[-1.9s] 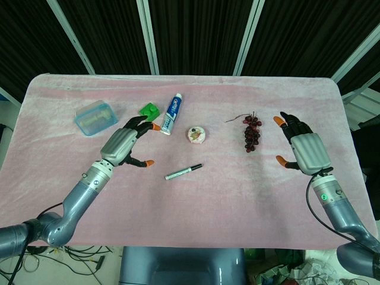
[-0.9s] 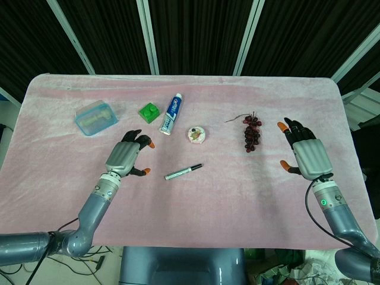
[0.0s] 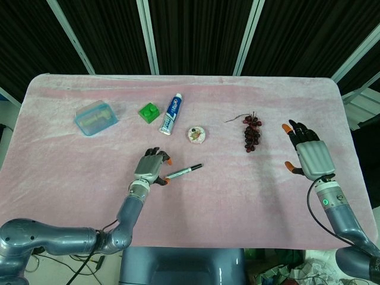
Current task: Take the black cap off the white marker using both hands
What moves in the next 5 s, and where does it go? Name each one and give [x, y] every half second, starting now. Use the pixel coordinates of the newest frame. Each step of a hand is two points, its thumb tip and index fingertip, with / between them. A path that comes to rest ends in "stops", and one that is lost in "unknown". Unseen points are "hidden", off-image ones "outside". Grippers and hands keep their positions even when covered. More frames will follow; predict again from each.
white marker with green label: [180, 172] [180, 172] [180, 172] [180, 172] [181, 171] [182, 171] [182, 171] [182, 171] [182, 171] [180, 168] [180, 158]
black marker cap: [197, 167] [197, 167] [197, 167] [197, 167] [198, 167] [199, 167] [199, 169] [199, 170] [198, 172] [197, 169] [199, 158]
left robot hand: [169, 179]/[171, 164] [172, 180]/[173, 166] [173, 181]/[175, 168] [174, 179]/[175, 169] [176, 177]/[177, 169] [178, 175]/[180, 168] [179, 175]/[180, 168] [179, 175]/[180, 169] [178, 174]/[180, 168] [176, 171]/[178, 165] [177, 162]/[177, 156]
right robot hand: [285, 162]/[283, 125] [287, 163]/[284, 125] [289, 163]/[287, 126] [291, 164]/[290, 126] [293, 163]/[292, 126] [295, 163]/[294, 126] [296, 163]/[296, 125] [297, 163]/[297, 125] [297, 163]/[297, 125] [294, 164]/[294, 126] [263, 169]/[263, 130]

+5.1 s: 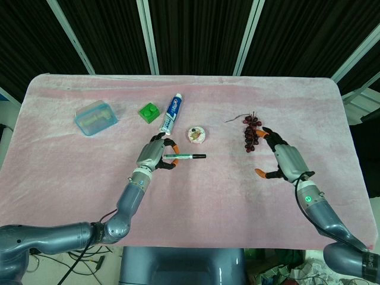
white marker with green label: [180, 156] [181, 155] [185, 155] [186, 157] [186, 159] [189, 160] stops
black marker cap: [199, 156] [200, 157] [204, 156] [204, 158] [205, 159] [207, 160] [208, 160] [208, 162] stops
left robot hand: [177, 160]/[178, 154] [178, 158]/[179, 153] [181, 158]/[182, 153] [182, 160]/[183, 155] [183, 162]/[183, 156] [185, 163]/[186, 157] stops
right robot hand: [255, 170]/[256, 131] [235, 166]/[234, 134] [224, 169]/[224, 142] [217, 169]/[218, 146] [212, 171]/[213, 150] [207, 169]/[208, 155] [207, 166]/[208, 157] [206, 166]/[208, 159] [208, 165]/[210, 159] stops

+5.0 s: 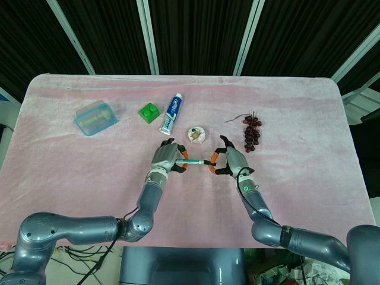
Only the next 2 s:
white marker with green label: [191, 162] [188, 160] [181, 165] [178, 167] [178, 167]
black marker cap: [210, 163] [222, 163] stops
left robot hand: [186, 164]/[187, 159] [183, 163]/[183, 157] [175, 170]/[175, 143] [154, 167]/[158, 128] [92, 183]/[91, 142]
right robot hand: [210, 166]/[211, 162] [214, 164]/[217, 163] [234, 161]/[240, 136] [284, 161]/[293, 123] [319, 190]/[329, 150]

